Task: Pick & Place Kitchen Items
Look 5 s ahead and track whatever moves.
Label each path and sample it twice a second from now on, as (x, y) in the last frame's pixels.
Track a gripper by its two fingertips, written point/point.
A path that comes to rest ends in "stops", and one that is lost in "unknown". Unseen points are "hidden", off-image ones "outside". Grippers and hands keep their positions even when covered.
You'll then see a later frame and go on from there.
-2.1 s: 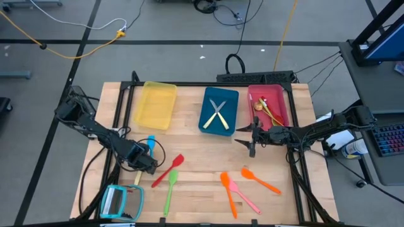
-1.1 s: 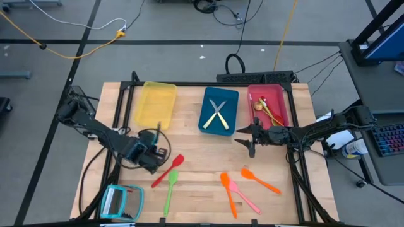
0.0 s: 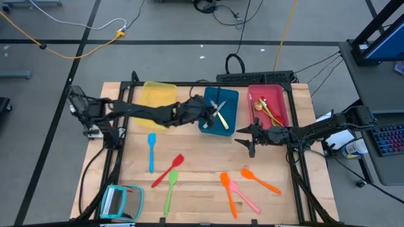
cream-handled knife: (214, 106) (215, 103) (213, 103) (213, 115) stops
robot's left gripper: (215, 108)/(216, 109) (213, 106)/(215, 108) (210, 106)/(212, 107) (209, 109)/(211, 111) (213, 113)/(215, 115) (198, 135)/(201, 137) (164, 147)/(167, 149) (140, 149)/(147, 152) (146, 139)/(156, 142) stops

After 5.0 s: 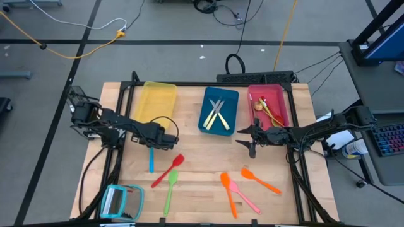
blue spatula: (151, 151) (151, 151) (152, 151) (152, 151) (154, 150) (157, 150) (162, 150) (162, 149) (163, 152) (162, 140) (160, 119)
robot's left gripper: (148, 141)/(154, 143) (145, 143)/(152, 144) (144, 144)/(151, 144) (150, 143)/(157, 142) (156, 142)/(156, 142) (160, 143)/(161, 143) (162, 143)/(164, 143) (159, 145)/(160, 145) (156, 145)/(157, 145) (172, 135)/(172, 135) (165, 109)/(166, 109)

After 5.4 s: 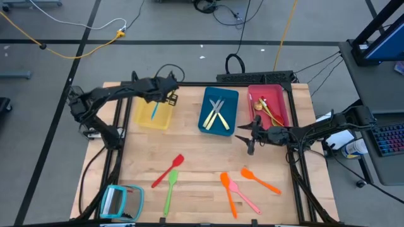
robot's left gripper: (161, 96)/(162, 96) (161, 102)/(162, 102) (161, 105)/(165, 106) (171, 110)/(174, 111) (178, 145)/(182, 150) (177, 162)/(182, 168) (174, 159)/(179, 165) (173, 157)/(178, 162) (174, 159)/(176, 161) stops

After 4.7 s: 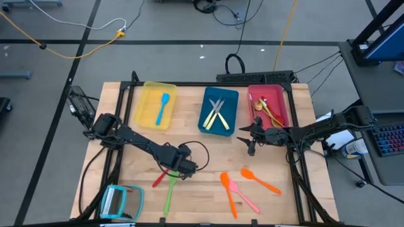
red spatula: (168, 169) (168, 169) (167, 169) (167, 169) (165, 169) (165, 169) (166, 168) (167, 166) (163, 156) (159, 125) (156, 108)
robot's left gripper: (178, 161)/(178, 161) (174, 159)/(175, 160) (172, 156)/(176, 162) (172, 156)/(176, 161) (170, 152)/(175, 159) (170, 152)/(175, 158) (173, 155)/(178, 160) (176, 157)/(178, 159) (172, 144)/(173, 145) (168, 113)/(168, 114) (162, 93)/(163, 94)

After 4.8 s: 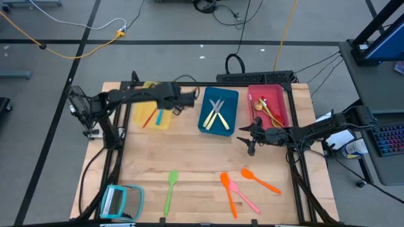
red spatula: (155, 112) (157, 103) (152, 108) stops
robot's left gripper: (162, 99)/(162, 100) (163, 90)/(164, 91) (159, 97)/(160, 97) (155, 98)/(156, 99) (153, 97)/(155, 97) (154, 97)/(157, 98) (159, 94)/(162, 95) (183, 107)/(185, 109) (199, 128)/(201, 131) (208, 140)/(210, 143) (212, 139)/(214, 142)
robot's right gripper: (236, 136)/(239, 129) (236, 136)/(239, 129) (236, 136)/(239, 129) (236, 136)/(239, 129) (236, 136)/(239, 129) (237, 136)/(239, 129) (237, 141)/(239, 134) (237, 148)/(238, 140) (238, 151)/(239, 143) (236, 147)/(237, 139) (240, 149)/(241, 141)

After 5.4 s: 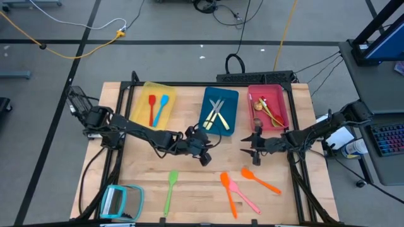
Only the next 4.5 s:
robot's left gripper: (211, 142)/(213, 145) (210, 151)/(212, 154) (210, 153)/(211, 156) (210, 153)/(211, 156) (210, 150)/(211, 154) (211, 146)/(212, 150) stops
robot's right gripper: (240, 149)/(241, 141) (240, 149)/(241, 141) (240, 149)/(241, 141) (241, 164)/(240, 156) (238, 176)/(237, 168) (247, 173)/(249, 166) (247, 176)/(248, 170) (246, 177)/(248, 170) (248, 175)/(249, 169) (246, 177)/(246, 176)

